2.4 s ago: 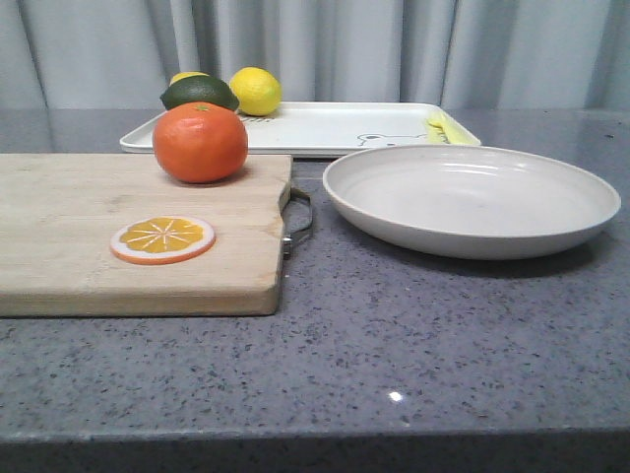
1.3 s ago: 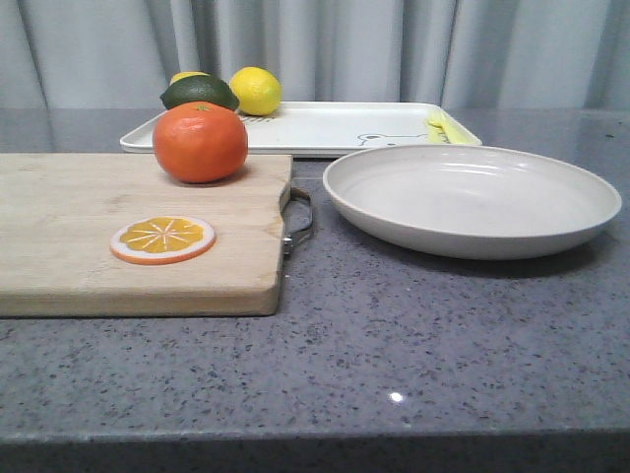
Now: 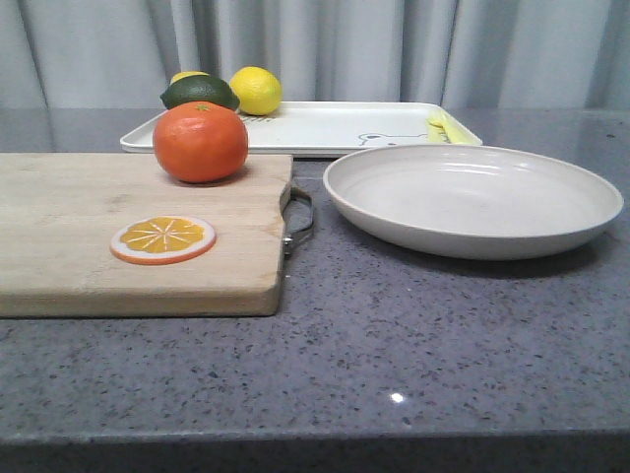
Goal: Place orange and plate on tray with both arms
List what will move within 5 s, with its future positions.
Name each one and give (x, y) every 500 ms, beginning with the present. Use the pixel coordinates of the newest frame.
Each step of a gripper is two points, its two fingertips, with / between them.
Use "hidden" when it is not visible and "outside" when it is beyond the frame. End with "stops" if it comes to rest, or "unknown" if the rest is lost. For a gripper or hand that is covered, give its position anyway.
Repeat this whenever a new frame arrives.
whole orange: (200, 142) (200, 142) (200, 142) (200, 142) (200, 142) (200, 142) (200, 142) (189, 141) (214, 96) (341, 97) (458, 133)
robot's left gripper: outside outside outside outside outside/(42, 4) (151, 61)/(216, 50) (176, 114)/(237, 108) (183, 150)/(244, 144) (194, 124)/(247, 117) (332, 88)/(393, 76) (455, 155)/(528, 150)

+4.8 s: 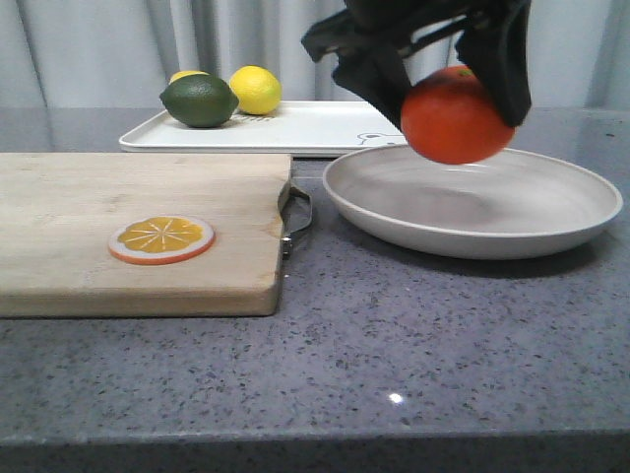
whole orange: (457, 115) (460, 160) (462, 169) (464, 175) stops
robot's left gripper: (441, 124)/(514, 115) (454, 171)/(526, 168) (448, 170)/(530, 168) (451, 129)/(534, 121) (448, 43)/(486, 34) (303, 15)/(303, 15) outside outside outside stops
robot's right gripper: outside outside outside outside outside outside outside outside outside outside (628, 95)/outside

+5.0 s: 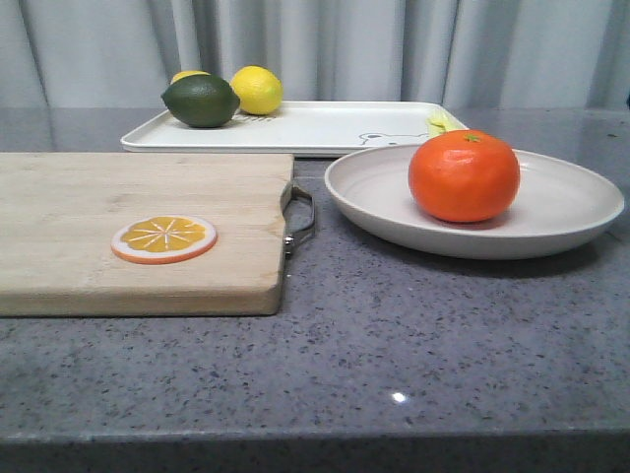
whole orange: (464, 175) (462, 176) (460, 176) (458, 176) (431, 121) (386, 66) (353, 68) (337, 88) (342, 97) (335, 104) (329, 108)
round white plate: (472, 201) (471, 201) (470, 201) (469, 201) (441, 146) (393, 91) (357, 87) (340, 101) (345, 108) (341, 114) (338, 121)
robot's right gripper: (628, 95)/outside (550, 153)/(604, 158) (554, 182)/(586, 185) (560, 182)/(566, 182) (552, 139)/(557, 139) (482, 73)/(486, 74) (428, 68)/(431, 69) (408, 96)/(412, 97) (411, 117)/(414, 118) (405, 113)/(417, 118) (408, 92)/(416, 95)

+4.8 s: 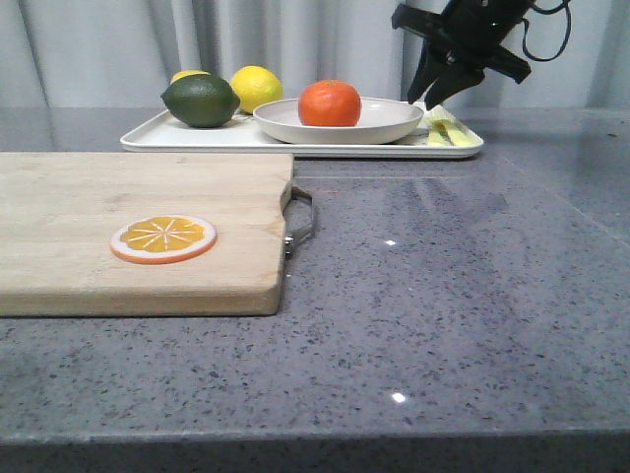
robot's right gripper: (403, 104)/(418, 110) (420, 61)/(420, 61) outside outside outside outside outside outside stops

